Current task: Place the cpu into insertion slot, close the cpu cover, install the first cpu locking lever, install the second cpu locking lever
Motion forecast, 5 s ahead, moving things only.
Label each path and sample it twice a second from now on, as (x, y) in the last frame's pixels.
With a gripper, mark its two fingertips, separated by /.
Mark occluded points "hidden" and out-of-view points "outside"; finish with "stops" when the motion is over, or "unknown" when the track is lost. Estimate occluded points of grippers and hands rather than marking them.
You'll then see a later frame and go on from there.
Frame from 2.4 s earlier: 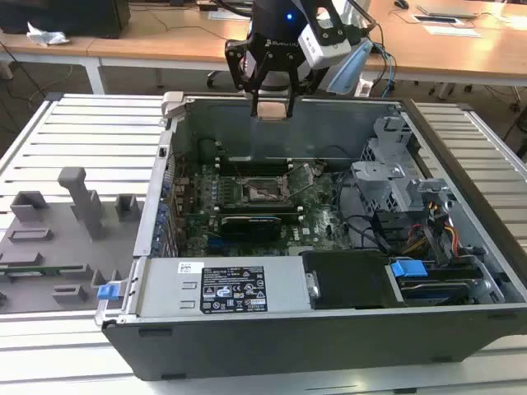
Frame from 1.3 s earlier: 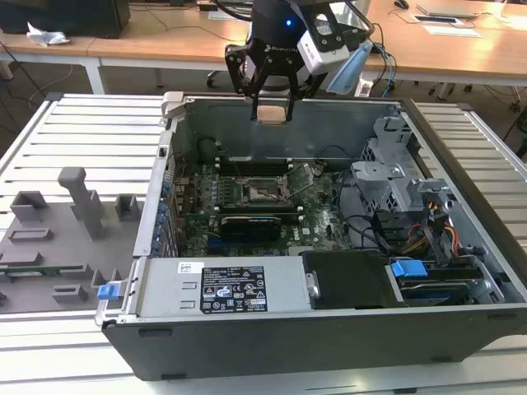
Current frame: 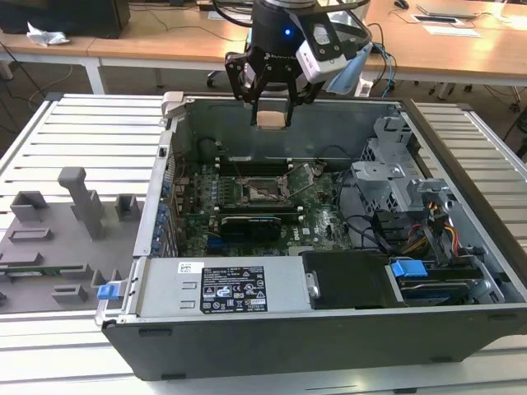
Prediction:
silver CPU chip: (271, 120) (270, 123) (270, 126) (269, 129) (269, 132) (270, 136) (270, 139) (270, 143) stops
gripper: (285, 125)/(256, 124) (284, 128)/(256, 127) (284, 130)/(256, 129) (283, 134)/(256, 133) (283, 143)/(255, 142) (283, 147)/(256, 146) (283, 148)/(256, 146) (284, 149)/(257, 145) (285, 150)/(258, 145) stops

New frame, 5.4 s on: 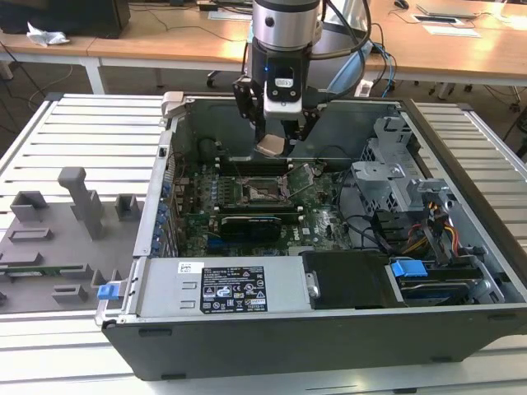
silver CPU chip: (271, 146) (271, 147) (271, 148) (271, 149) (271, 151) (272, 153) (272, 156) (272, 159) (272, 162) (272, 165) (270, 169)
gripper: (286, 154)/(262, 145) (286, 156)/(264, 145) (286, 158)/(266, 145) (286, 160)/(268, 146) (285, 162)/(270, 146) (284, 164)/(272, 147) (283, 166)/(274, 149) (282, 168)/(276, 151) (281, 174)/(276, 156) (279, 178)/(275, 160) (275, 184)/(272, 166)

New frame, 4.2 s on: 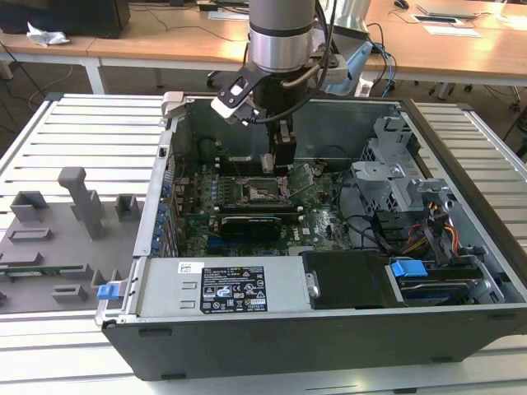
silver CPU chip: (273, 163) (271, 167) (269, 171) (268, 175) (266, 179) (265, 181) (264, 184) (263, 185) stops
gripper: (280, 176)/(276, 158) (277, 180)/(274, 162) (275, 185)/(272, 167) (273, 190)/(270, 173) (271, 191)/(268, 174) (269, 192)/(266, 175) (268, 194)/(265, 177) (267, 198)/(264, 181) stops

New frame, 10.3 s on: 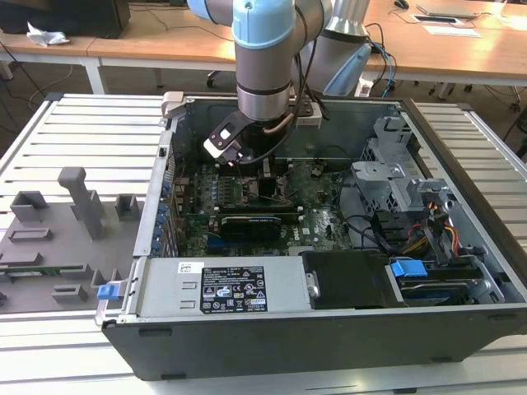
gripper: (266, 202)/(263, 183) (266, 201)/(263, 181) (266, 199)/(264, 179) (266, 198)/(264, 181) (265, 192)/(265, 188) (265, 189)/(265, 189) (266, 182)/(266, 182) stops

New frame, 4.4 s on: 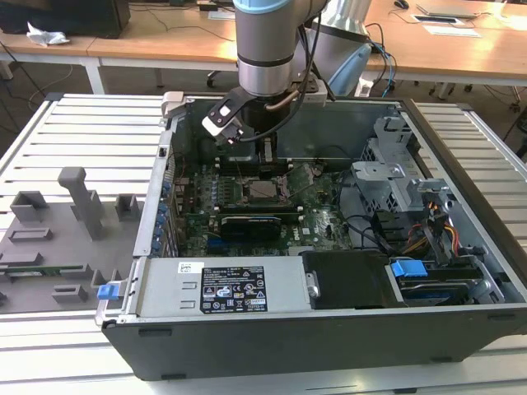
gripper: (266, 179)/(266, 179) (266, 179)/(266, 179) (266, 175)/(266, 175) (267, 168)/(267, 168) (268, 167)/(268, 167) (273, 167)/(273, 167) (279, 167)/(279, 167) (293, 167)/(293, 167) (309, 167)/(309, 166) (317, 167)/(317, 167) (322, 170)/(322, 169)

